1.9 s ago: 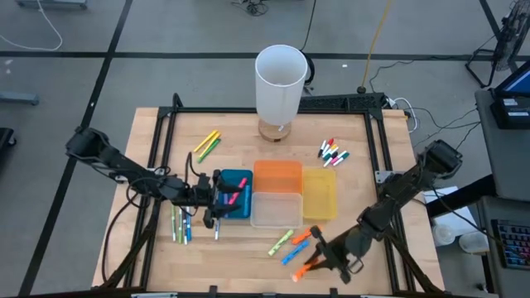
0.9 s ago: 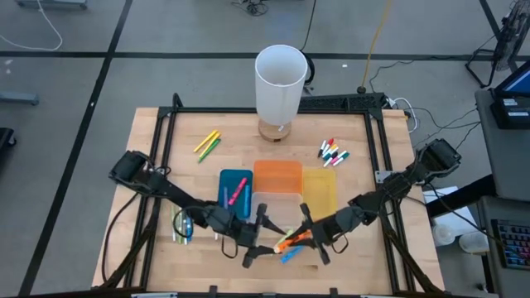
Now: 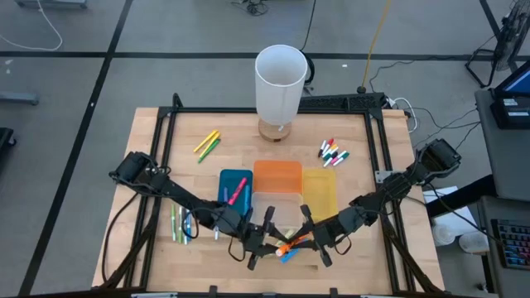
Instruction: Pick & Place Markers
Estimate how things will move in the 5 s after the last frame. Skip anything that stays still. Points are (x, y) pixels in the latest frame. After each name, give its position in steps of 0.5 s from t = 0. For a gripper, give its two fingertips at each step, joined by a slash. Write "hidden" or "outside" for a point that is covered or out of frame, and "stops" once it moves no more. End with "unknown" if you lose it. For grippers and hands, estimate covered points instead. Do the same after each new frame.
orange marker: (287, 248) (288, 247) (288, 245) (288, 244) (284, 242) (270, 225) (250, 203) (240, 192) (238, 193) stops
robot's left gripper: (291, 246)/(288, 253) (290, 248)/(289, 252) (293, 241)/(288, 255) (295, 237)/(289, 254) (292, 245)/(290, 250) (291, 231)/(290, 237) (252, 195)/(254, 200) (242, 185)/(245, 188) (240, 185)/(247, 192) (262, 202)/(263, 216) (260, 212)/(260, 226)
robot's right gripper: (289, 247)/(287, 244) (289, 247)/(287, 243) (288, 245)/(286, 242) (288, 245)/(286, 242) (287, 244)/(286, 241) (287, 245)/(284, 236) (297, 240)/(293, 228) (309, 238)/(305, 227) (313, 253)/(309, 242) (307, 244)/(304, 235) (311, 238)/(309, 230)

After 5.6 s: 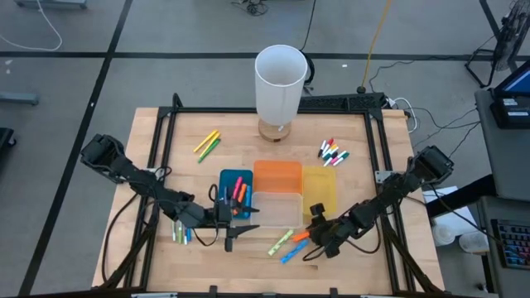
orange marker: (307, 234) (311, 233) (306, 239) (303, 240) (314, 249) (321, 281) (312, 289) (309, 280) (306, 273) (305, 240) (295, 234)
blue marker: (295, 252) (296, 254) (299, 258) (303, 264) (308, 271) (312, 277) (313, 281) (305, 274) (286, 254) (281, 249) (285, 252)
robot's left gripper: (260, 212)/(260, 226) (260, 212)/(260, 226) (260, 214)/(260, 228) (273, 216)/(272, 230) (293, 222)/(292, 237) (293, 222)/(291, 236) (292, 220)/(290, 234) (292, 220)/(290, 234) (292, 220)/(290, 235) (291, 225)/(289, 240) (295, 228)/(293, 244)
robot's right gripper: (312, 236)/(310, 230) (316, 235)/(315, 232) (307, 239)/(306, 236) (300, 245)/(299, 242) (307, 240)/(306, 237) (319, 289)/(317, 286) (316, 295)/(314, 293) (304, 278)/(303, 275) (305, 278)/(304, 275) (305, 236)/(305, 233) (293, 236)/(293, 232)

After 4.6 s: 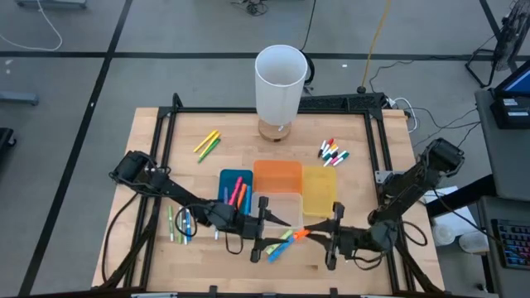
orange marker: (305, 233) (293, 234) (288, 231) (278, 221) (270, 202) (258, 196) (243, 191) (231, 187) (234, 190) (238, 193) (238, 195)
blue marker: (281, 249) (286, 253) (290, 258) (294, 264) (297, 268) (293, 264) (285, 252) (281, 247) (283, 250) (288, 256) (292, 261)
robot's left gripper: (290, 227)/(288, 242) (298, 228)/(296, 243) (300, 229)/(299, 233) (290, 220)/(291, 225) (282, 200)/(283, 204) (271, 190)/(272, 194) (252, 186)/(255, 188) (233, 182)/(235, 183) (231, 187)/(235, 189) (251, 191)/(257, 204) (262, 218)/(259, 238)
robot's right gripper: (304, 234)/(304, 231) (292, 237)/(292, 233) (294, 247)/(293, 235) (312, 275)/(307, 266) (303, 282)/(303, 281) (298, 277)/(298, 277) (298, 278)/(298, 278) (299, 279)/(299, 279) (299, 279)/(299, 279) (301, 270)/(297, 263) (301, 261)/(296, 250)

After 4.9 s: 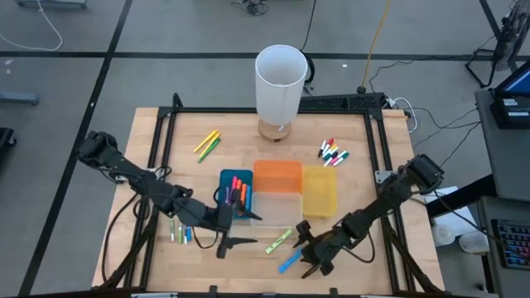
blue marker: (291, 260) (296, 267) (299, 260) (308, 234) (321, 195) (309, 198) (295, 204) (295, 206) (289, 202) (255, 200) (233, 191)
robot's left gripper: (262, 219)/(258, 240) (268, 215)/(266, 232) (269, 212)/(268, 229) (271, 223)/(267, 239) (288, 191)/(288, 204) (293, 191)/(292, 204) (297, 200)/(295, 214) (300, 201)/(298, 211) (295, 200)/(295, 205) (264, 195)/(265, 199) (241, 183)/(243, 186)
robot's right gripper: (301, 261)/(294, 249) (300, 266)/(295, 257) (302, 261)/(301, 259) (303, 235)/(303, 232) (319, 198)/(319, 195) (306, 201)/(306, 198) (294, 208)/(293, 205) (293, 209)/(293, 205) (292, 212)/(291, 202) (305, 217)/(302, 206) (308, 222)/(305, 211)

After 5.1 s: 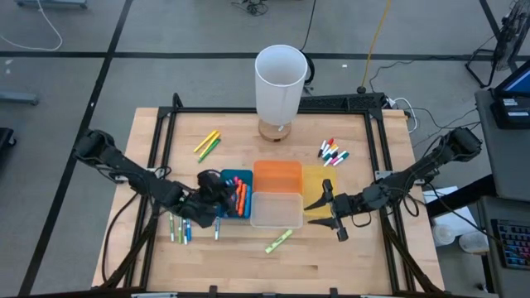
blue marker: (229, 189) (227, 189) (227, 197) (226, 201) stops
light green marker: (279, 242) (279, 242) (279, 242) (279, 242) (279, 241) (277, 239) (276, 237) (276, 236) (278, 240) (289, 257) (297, 255)
clear plastic tray: (277, 210) (277, 210) (277, 210) (277, 210) (277, 210) (277, 208) (277, 206) (277, 203) (277, 200) stops
robot's left gripper: (236, 182)/(238, 184) (235, 181)/(238, 183) (235, 184)/(240, 188) (234, 182)/(241, 188) (234, 183)/(242, 190) (237, 183)/(244, 190) (237, 183)/(245, 190) (238, 183)/(245, 190) (238, 183)/(245, 191) (238, 183)/(245, 191) (251, 186)/(256, 196)
robot's right gripper: (308, 222)/(305, 211) (306, 219)/(304, 208) (306, 219)/(304, 209) (298, 237)/(295, 226) (285, 260)/(280, 251) (281, 246)/(277, 237) (281, 244)/(277, 235) (280, 241)/(277, 233) (280, 246)/(277, 240) (288, 257)/(287, 255) (295, 254)/(294, 251)

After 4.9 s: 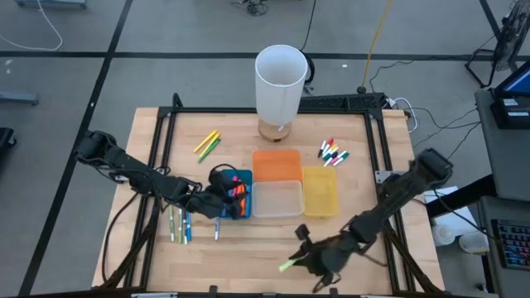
light green marker: (293, 261) (313, 232) (313, 228) (312, 232) (309, 233) (301, 229) (274, 212) (246, 195) (236, 192) (231, 196) (229, 196)
robot's left gripper: (245, 183)/(251, 193) (270, 207)/(270, 221) (298, 214)/(297, 230) (317, 227)/(315, 242) (316, 236)/(315, 244) (309, 230)/(309, 234) (263, 198)/(265, 202) (249, 183)/(251, 185) (244, 187)/(249, 195) (234, 229)/(233, 243) (205, 237)/(214, 244)
robot's right gripper: (292, 262)/(291, 260) (308, 236)/(307, 233) (309, 232)/(309, 229) (310, 234)/(309, 231) (308, 236)/(307, 233) (306, 238)/(304, 228) (304, 235)/(300, 222) (302, 233)/(300, 221) (302, 233)/(299, 221) (302, 232)/(299, 221) (300, 229)/(298, 218)

